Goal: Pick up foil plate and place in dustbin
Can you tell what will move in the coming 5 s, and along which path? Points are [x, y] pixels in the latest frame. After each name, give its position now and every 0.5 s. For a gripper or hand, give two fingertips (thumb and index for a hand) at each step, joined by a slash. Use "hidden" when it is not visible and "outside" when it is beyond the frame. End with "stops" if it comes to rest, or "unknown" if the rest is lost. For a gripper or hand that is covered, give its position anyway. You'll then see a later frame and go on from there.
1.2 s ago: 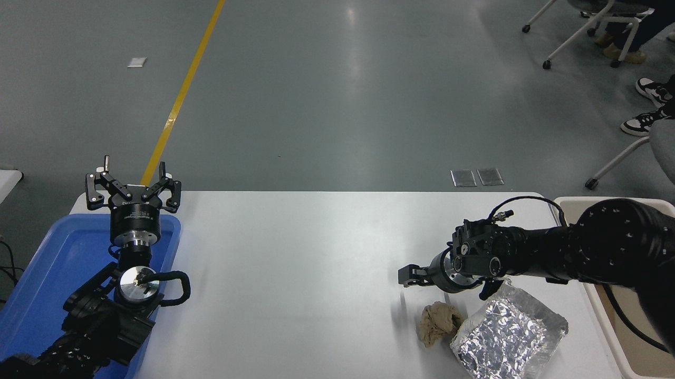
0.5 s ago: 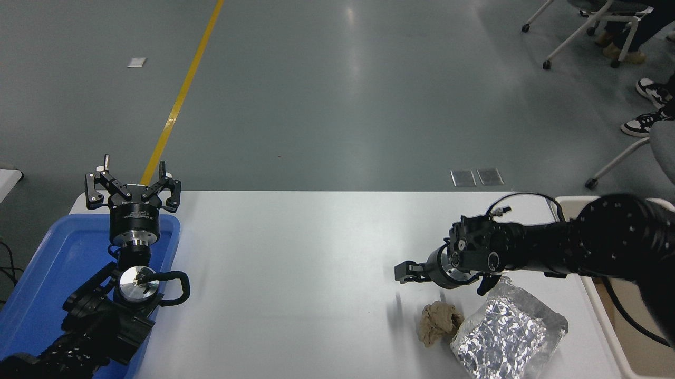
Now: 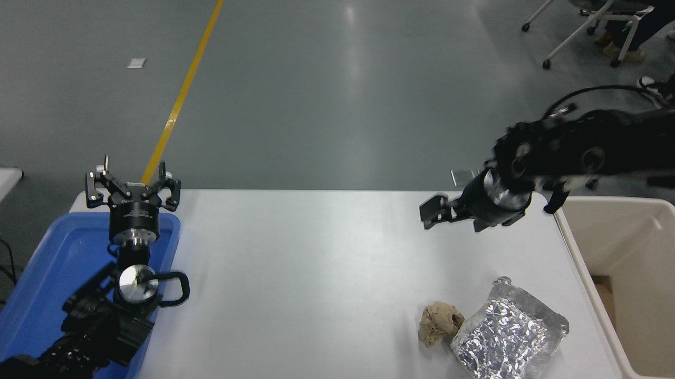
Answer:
crinkled silver foil plate: [509, 333] [509, 333] [509, 333] [509, 333] [504, 331] [513, 324] [552, 259] [613, 172] hidden hidden [651, 268]
human hand on the left: outside outside outside outside outside outside outside outside outside [529, 20]/[522, 25] [530, 49]/[525, 55]
robot's right gripper: [438, 219]/[485, 222] [586, 212]/[651, 224] [593, 274]/[658, 298] [541, 336]/[594, 359] [538, 363]/[538, 363] [542, 350]/[542, 350] [590, 276]/[590, 276] outside outside outside outside

